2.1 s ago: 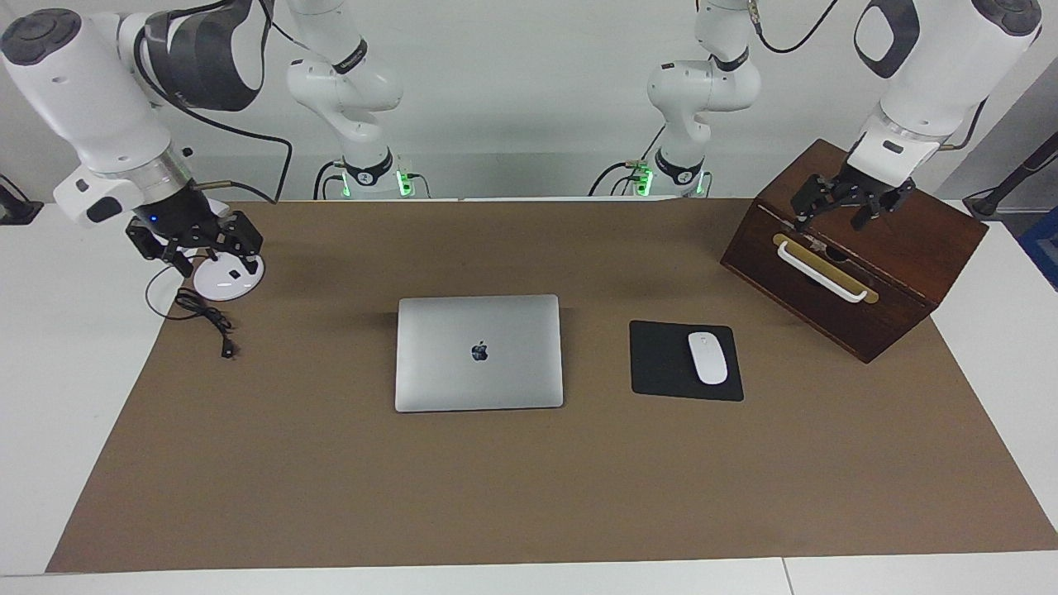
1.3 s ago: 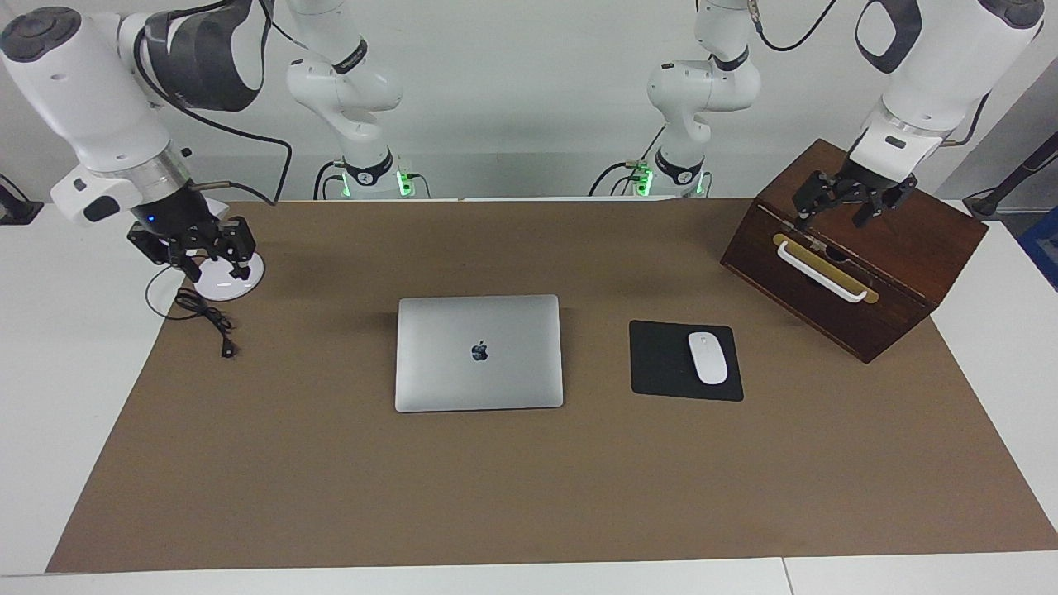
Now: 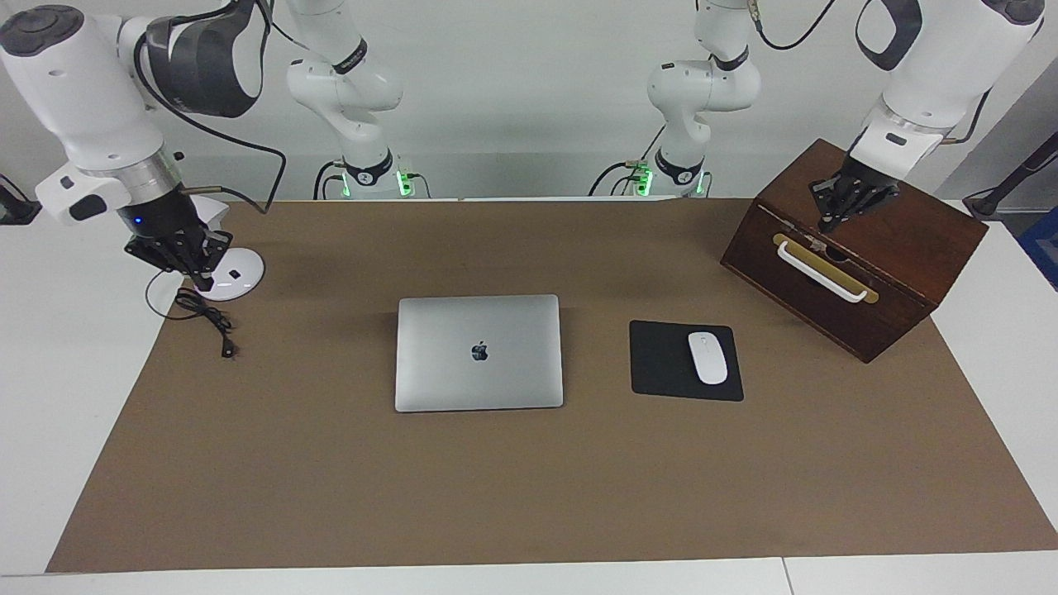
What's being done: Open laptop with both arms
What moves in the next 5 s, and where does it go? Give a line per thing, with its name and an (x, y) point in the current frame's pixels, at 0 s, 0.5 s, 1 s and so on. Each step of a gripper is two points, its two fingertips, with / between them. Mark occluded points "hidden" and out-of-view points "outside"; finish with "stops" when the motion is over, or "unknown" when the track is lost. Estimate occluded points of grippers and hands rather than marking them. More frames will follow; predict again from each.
robot's left gripper: (824, 231)/(824, 231) (796, 258)/(796, 258) (743, 270)/(743, 270) (683, 263)/(683, 263) (647, 264)/(647, 264) (621, 264)/(622, 264) (588, 278)/(588, 278) (565, 284)/(565, 284) (561, 287)/(561, 287) (554, 299)/(554, 299) (551, 310)/(551, 310)
robot's right gripper: (206, 287)/(207, 287) (207, 288)/(208, 288) (212, 300)/(213, 300) (217, 312)/(218, 312) (253, 342)/(254, 342) (264, 353)/(299, 354) (299, 346)/(337, 349) (344, 337)/(374, 342) (371, 329)/(400, 336) (378, 299)/(409, 301) (366, 283)/(399, 281)

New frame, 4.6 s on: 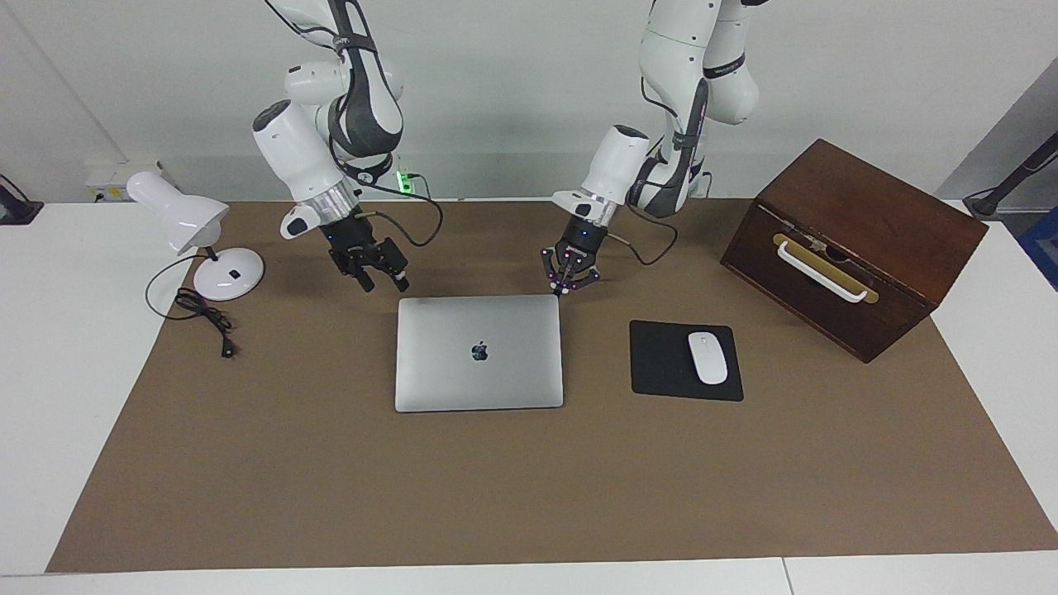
robot's left gripper: (552, 303)/(553, 303) (550, 312)/(550, 312) (554, 320)/(554, 320) (550, 326)/(550, 326) stops
robot's right gripper: (374, 291)/(406, 291) (364, 281)/(397, 279) (380, 280)/(413, 277) (423, 275)/(457, 271) (433, 277)/(466, 274) (437, 284)/(470, 281) (442, 290)/(476, 286) (443, 293)/(477, 290) (443, 296)/(477, 294) (447, 300)/(482, 298) (455, 309)/(490, 307)

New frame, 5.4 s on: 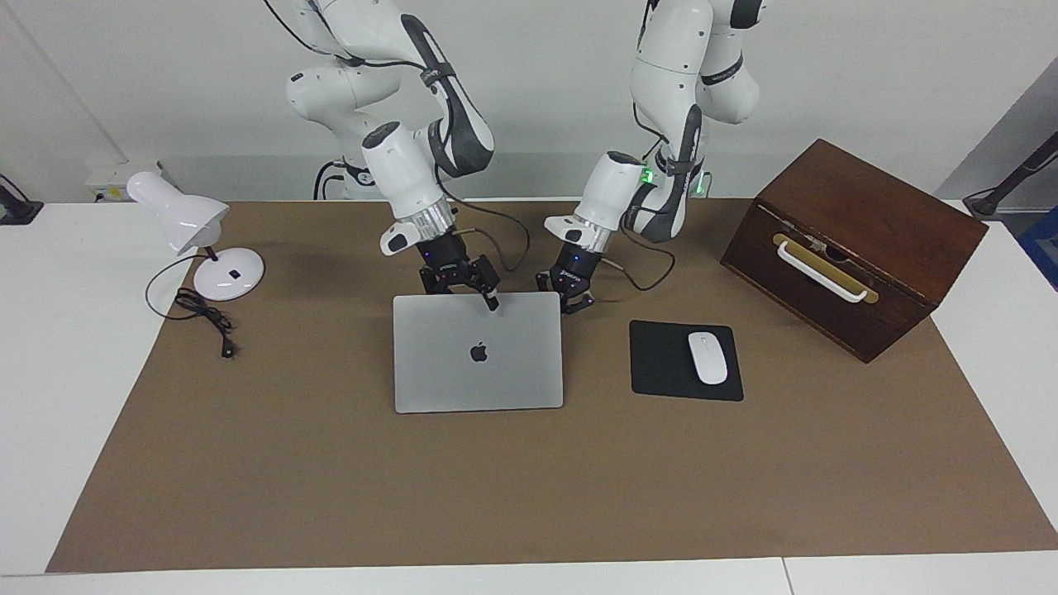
robot's left gripper: (548, 328)/(548, 328) (548, 328)/(548, 328) (547, 328)/(548, 328) (547, 328)/(548, 328) (547, 328)/(548, 328) (547, 328)/(548, 328) (547, 328)/(548, 328) (545, 328)/(545, 328) (536, 326)/(536, 326) (542, 316)/(542, 316) (560, 294)/(561, 294)
robot's right gripper: (458, 314)/(493, 311) (458, 319)/(494, 316) (452, 328)/(491, 324) (440, 343)/(482, 338) (430, 353)/(474, 348) (414, 362)/(460, 357) (410, 366)/(456, 362) (393, 362)/(442, 359) (338, 318)/(394, 316) (224, 257)/(285, 251) (201, 254)/(259, 250)

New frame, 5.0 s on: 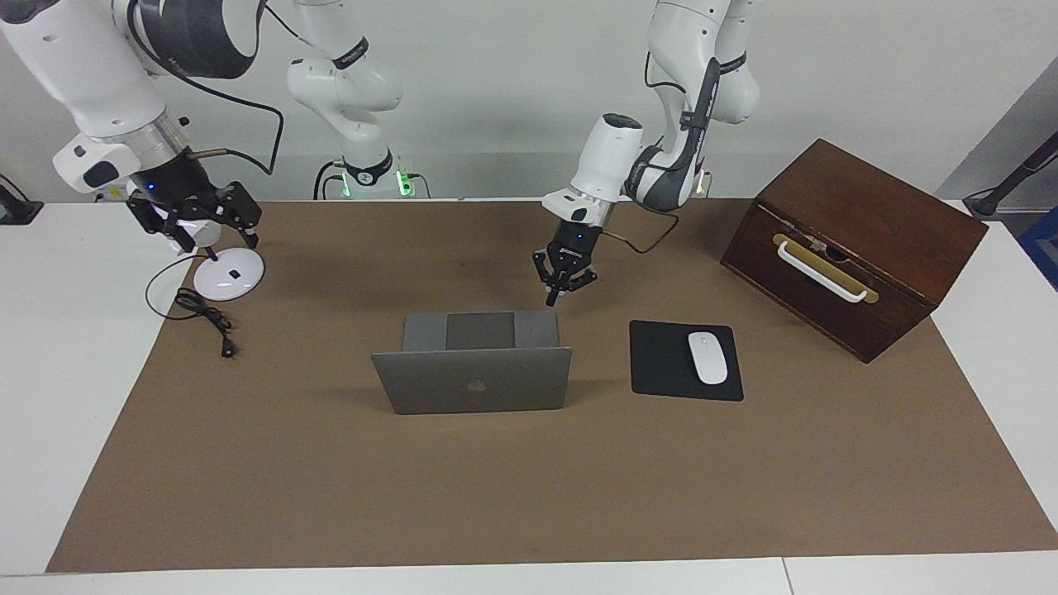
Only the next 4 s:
robot's left gripper: (560, 294)/(560, 294) (596, 265)/(597, 265) (659, 240)/(660, 240) (736, 231)/(742, 232) (789, 224)/(839, 226) (826, 218)/(882, 215) (835, 224)/(892, 222) (823, 248)/(879, 246) (821, 241)/(876, 239)

